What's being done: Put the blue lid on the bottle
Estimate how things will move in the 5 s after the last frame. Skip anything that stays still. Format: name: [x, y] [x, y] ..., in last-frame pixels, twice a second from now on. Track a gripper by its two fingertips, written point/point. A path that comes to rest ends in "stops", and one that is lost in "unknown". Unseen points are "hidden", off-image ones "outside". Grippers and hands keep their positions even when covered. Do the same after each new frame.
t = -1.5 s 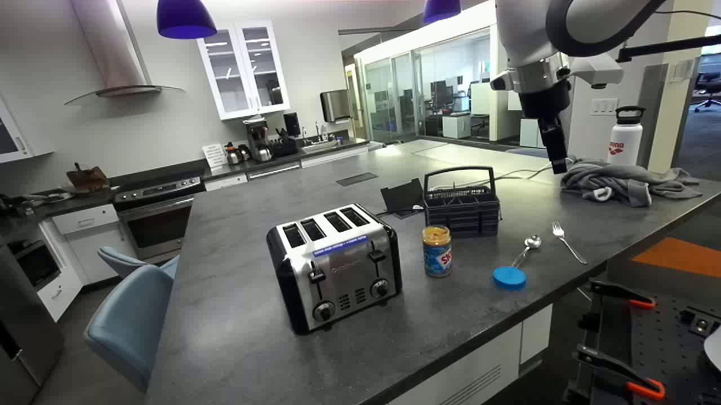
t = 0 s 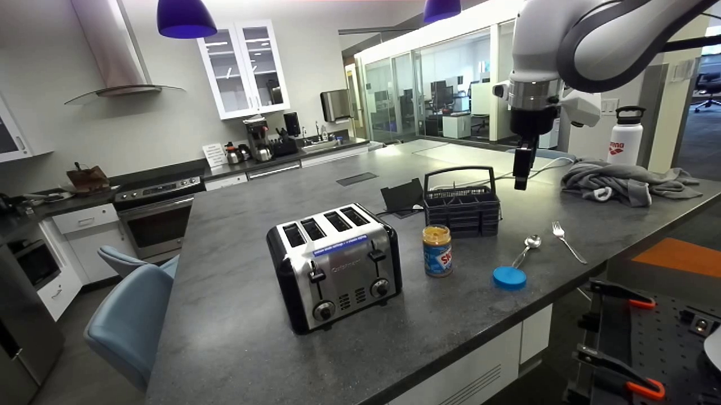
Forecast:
gripper: [525, 168]/[519, 188] [526, 188]/[515, 206] [518, 209]/[507, 226] [515, 227]/[507, 246] [509, 226]/[499, 244] [507, 242]/[492, 258] [516, 245]/[500, 261] [525, 254]/[508, 271] [527, 261]/[510, 278] [522, 263]/[505, 280] [517, 268]/[500, 285]

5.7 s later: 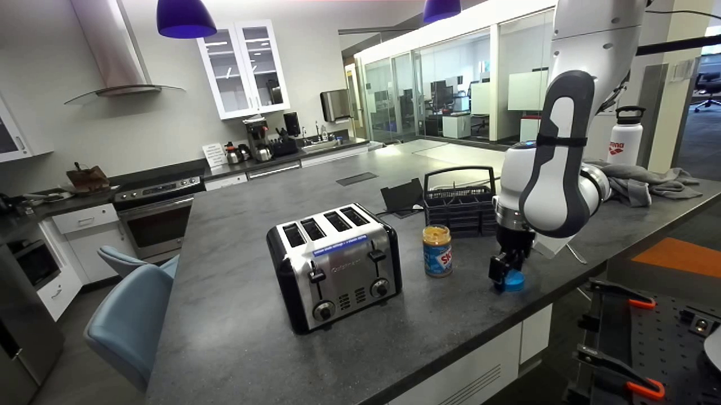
blue lid: [508, 280] [496, 259] [487, 230] [485, 211] [476, 209] [460, 208] [447, 210] [444, 218] [443, 223] [440, 226] [437, 228]
gripper: [514, 273]/[500, 287] [496, 258]/[482, 271] [491, 224]/[477, 236] [490, 206]/[475, 216] [485, 207]/[470, 217] [464, 197]/[450, 207] [452, 207]/[438, 218] [449, 215]/[436, 227] [449, 221]/[436, 233] [445, 224]/[433, 237] [443, 224]/[431, 236]

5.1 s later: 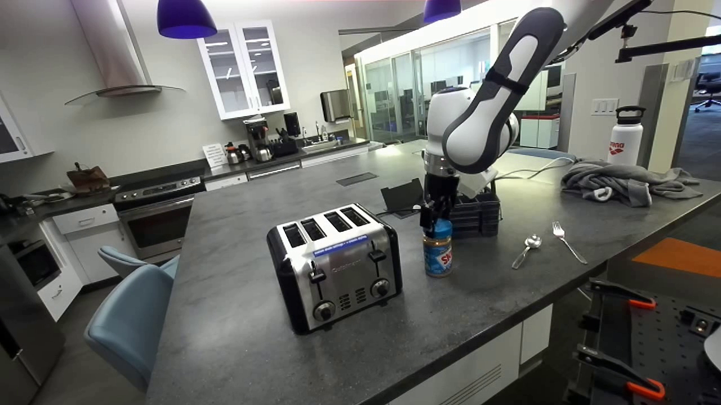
gripper: [443, 224]/[431, 236] [443, 224]/[431, 237] [445, 225]/[432, 237] [450, 221]/[434, 236] [446, 214]/[429, 228] [444, 203]/[426, 216] [456, 199]/[439, 214] [459, 207]/[441, 222] [455, 211]/[438, 226] stops

